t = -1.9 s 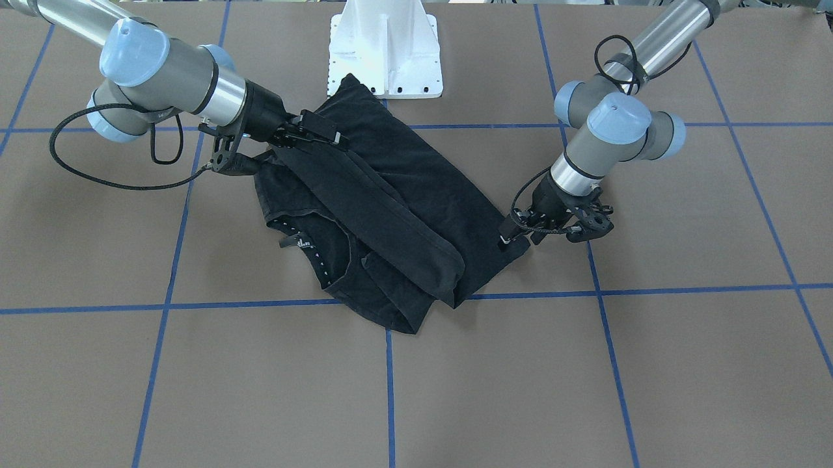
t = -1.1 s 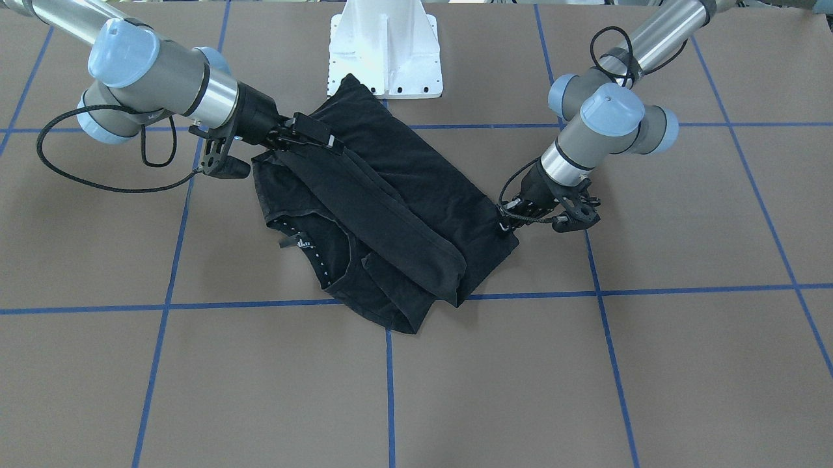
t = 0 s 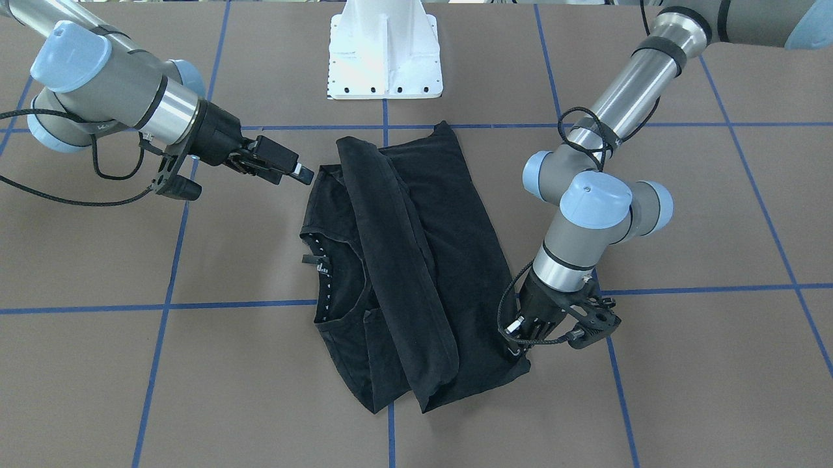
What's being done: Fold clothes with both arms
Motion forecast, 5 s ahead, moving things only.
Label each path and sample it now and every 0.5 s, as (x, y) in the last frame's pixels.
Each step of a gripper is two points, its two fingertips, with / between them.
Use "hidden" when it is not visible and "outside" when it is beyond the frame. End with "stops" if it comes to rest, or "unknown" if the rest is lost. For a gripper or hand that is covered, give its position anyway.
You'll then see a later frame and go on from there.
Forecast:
black T-shirt: (409, 272) (415, 285) (420, 291) (425, 297) stops
robot's left gripper: (513, 359)/(511, 360) (520, 385)/(518, 386) (529, 392)/(521, 395) (574, 363)/(538, 372) (597, 313)/(562, 316) (604, 297)/(568, 297) stops
robot's right gripper: (311, 179)/(282, 180) (309, 183)/(280, 183) (309, 186)/(279, 188) (325, 210)/(287, 214) (378, 235)/(331, 239) (428, 273)/(379, 277) (438, 284)/(400, 288) (446, 303)/(411, 308) (457, 315)/(418, 322) (447, 320)/(429, 324) (439, 326)/(438, 326)

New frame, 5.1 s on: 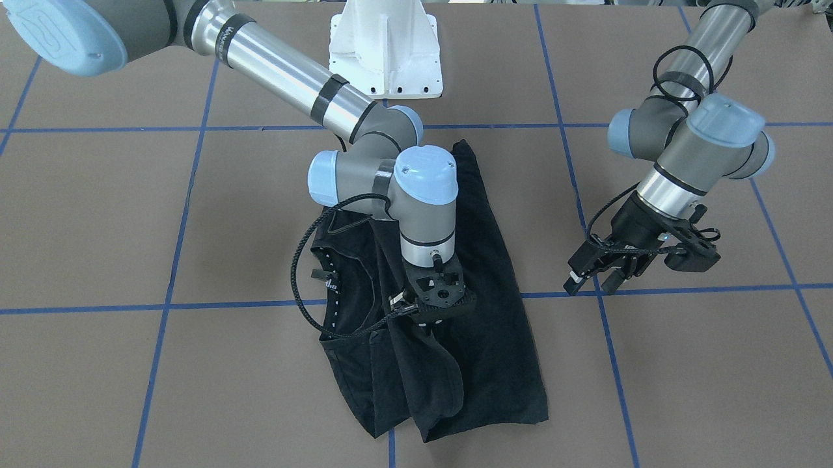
black T-shirt: (427, 299) (412, 308) (398, 318) (384, 327) (382, 328) (382, 328) (381, 329) (381, 329) (380, 328) stops
robot's left gripper: (603, 293)/(568, 293) (601, 293)/(566, 292) (600, 292)/(565, 292) (591, 289)/(556, 287) (533, 252)/(499, 247) (524, 245)/(491, 241) stops
robot's right gripper: (430, 331)/(429, 331) (351, 351)/(350, 351) (301, 369)/(299, 370) (335, 339)/(299, 348) (333, 255)/(281, 262) (378, 205)/(332, 213) (387, 200)/(345, 207) (375, 207)/(352, 211) (358, 210)/(357, 210) (300, 199)/(298, 199) (299, 194)/(284, 197)

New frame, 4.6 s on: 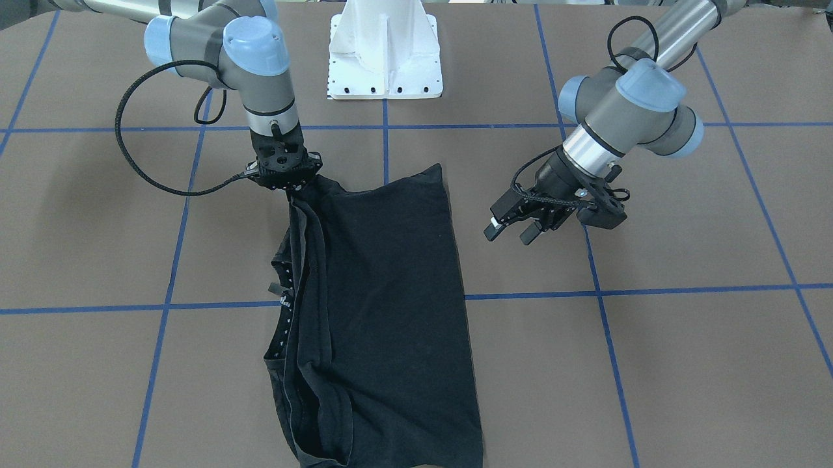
robot's left gripper: (521, 243)/(487, 239) (519, 244)/(486, 240) (507, 238)/(474, 234) (464, 207)/(433, 204) (450, 190)/(419, 189) (430, 186)/(418, 186) (421, 182)/(421, 182) stops
robot's right gripper: (295, 198)/(293, 198) (301, 194)/(280, 198) (314, 193)/(269, 200) (324, 191)/(278, 196) (324, 189)/(278, 195) (322, 191)/(276, 195) (326, 201)/(282, 199) (351, 214)/(310, 203) (350, 211)/(310, 199) (342, 212)/(302, 199) (338, 212)/(305, 201)

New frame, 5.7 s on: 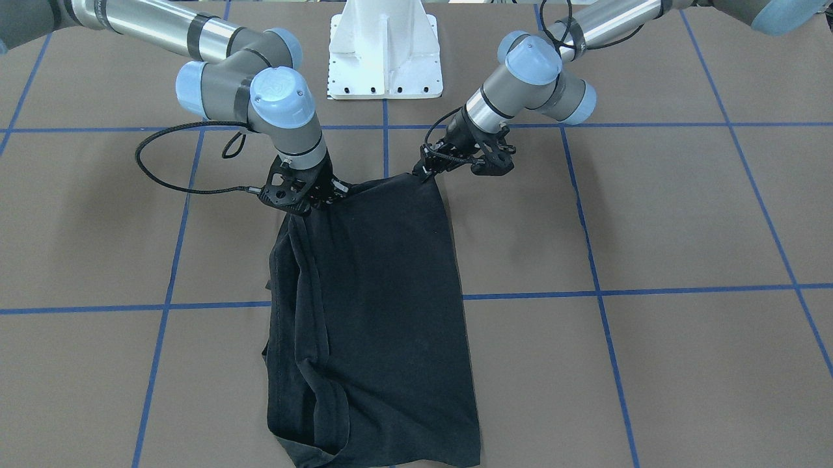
black T-shirt: (371, 326) (370, 277) (370, 236) (370, 220) (374, 238) (377, 256) (380, 264) (383, 272) stops
robot's left gripper: (421, 180)/(420, 180) (420, 151)/(419, 151) (405, 81)/(404, 81) (401, 74)/(401, 74) (432, 111)/(431, 111) (447, 185)/(447, 185) (464, 239)/(463, 239) (467, 261)/(466, 262) (479, 272)/(461, 277) (528, 272)/(500, 282) (551, 261)/(524, 268)
robot's right gripper: (327, 204)/(323, 203) (320, 169)/(315, 168) (323, 123)/(318, 123) (322, 112)/(317, 111) (324, 144)/(319, 144) (339, 215)/(334, 214) (354, 269)/(349, 268) (347, 294)/(341, 293) (352, 302)/(321, 297) (371, 261)/(324, 255) (399, 234)/(355, 227)

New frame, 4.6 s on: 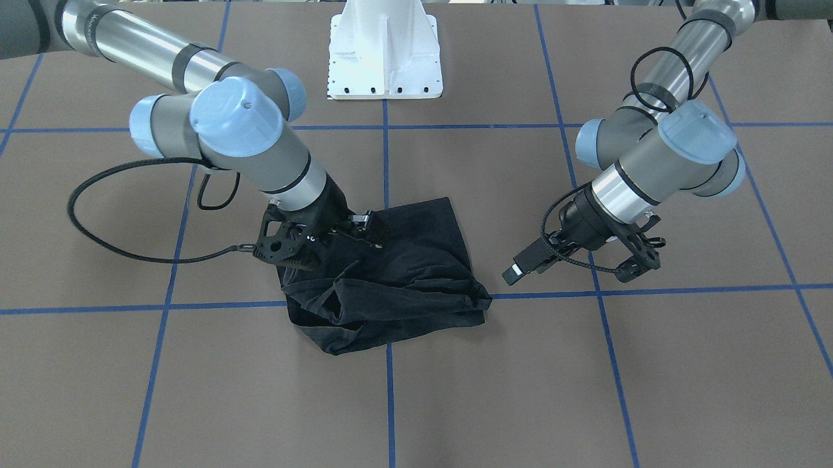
black T-shirt: (381, 276) (381, 276) (380, 277) (376, 283) (370, 293) (362, 306) (355, 317) stops
robot's left gripper: (533, 271)/(505, 281) (554, 259)/(527, 266) (562, 256)/(536, 264) (562, 256)/(536, 264) (563, 256)/(537, 264) (563, 256)/(537, 264) (589, 265)/(561, 269) (683, 268)/(649, 262) (812, 262)/(762, 248) outside/(815, 228) outside/(820, 210)
robot's right gripper: (380, 250)/(332, 244) (399, 237)/(356, 230) (379, 268)/(372, 267) (349, 323)/(349, 323) (307, 368)/(307, 368) (297, 382)/(297, 382) (260, 396)/(260, 396) (176, 376)/(148, 377) (66, 320)/outside outside outside

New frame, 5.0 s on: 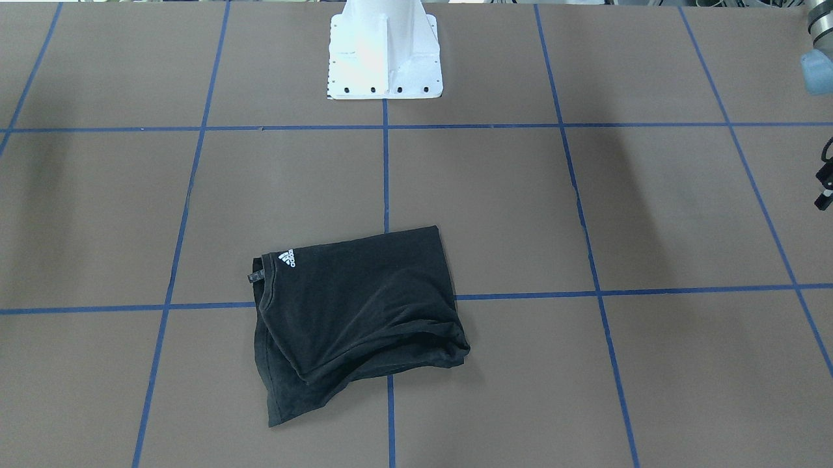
robot's left gripper: outside/(820, 210) outside outside outside outside outside outside outside outside outside outside

